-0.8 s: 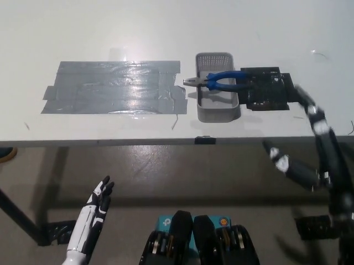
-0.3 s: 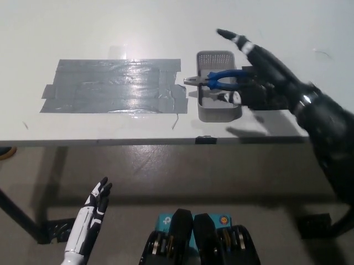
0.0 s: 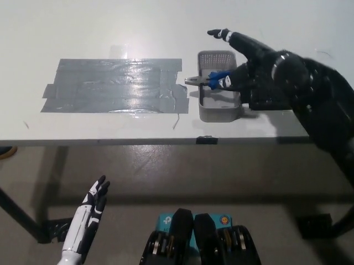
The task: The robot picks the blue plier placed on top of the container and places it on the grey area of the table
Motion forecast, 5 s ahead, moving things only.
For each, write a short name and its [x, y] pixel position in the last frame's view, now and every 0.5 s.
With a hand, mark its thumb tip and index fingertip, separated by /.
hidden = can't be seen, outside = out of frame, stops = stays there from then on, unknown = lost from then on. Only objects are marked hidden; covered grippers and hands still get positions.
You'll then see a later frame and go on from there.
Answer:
blue-handled pliers: [220, 81] [220, 81] [220, 81] [220, 81] [220, 81] [220, 81] [220, 83] [223, 78] [221, 53] [209, 36] [156, 50]
left robot hand: [105, 196]/[108, 182] [104, 195]/[108, 181] [103, 194]/[107, 179] [103, 192]/[107, 178] [103, 191]/[107, 176] [103, 190]/[107, 176] [104, 187]/[108, 172] [103, 184]/[107, 168] [104, 182]/[108, 167] stops
right robot hand: [211, 84]/[208, 33] [211, 96]/[200, 48] [212, 106]/[195, 62] [219, 106]/[202, 62] [225, 106]/[208, 63] [230, 106]/[213, 67] [223, 99]/[215, 74] [224, 94]/[213, 71] [223, 69]/[211, 42] [211, 52]/[199, 23] [158, 65]/[146, 39]

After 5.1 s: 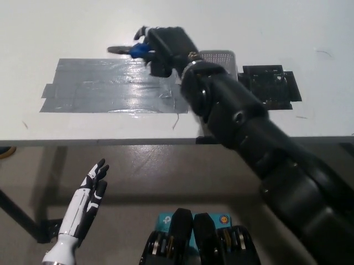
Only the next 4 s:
blue-handled pliers: [145, 52] [150, 95] [159, 100] stops
left robot hand: [104, 181]/[108, 166] [107, 179]/[111, 164] [107, 179]/[111, 164] [107, 179]/[110, 164] [108, 173]/[111, 159] [106, 166]/[109, 153] [97, 174]/[102, 161] [93, 179]/[99, 166] [93, 179]/[98, 165]
right robot hand: [148, 66]/[135, 39] [153, 87]/[137, 44] [145, 76]/[134, 20] outside [238, 98]/[258, 20] [245, 144]/[278, 72] [247, 194]/[287, 137] [244, 207]/[282, 156] [244, 206]/[280, 153]

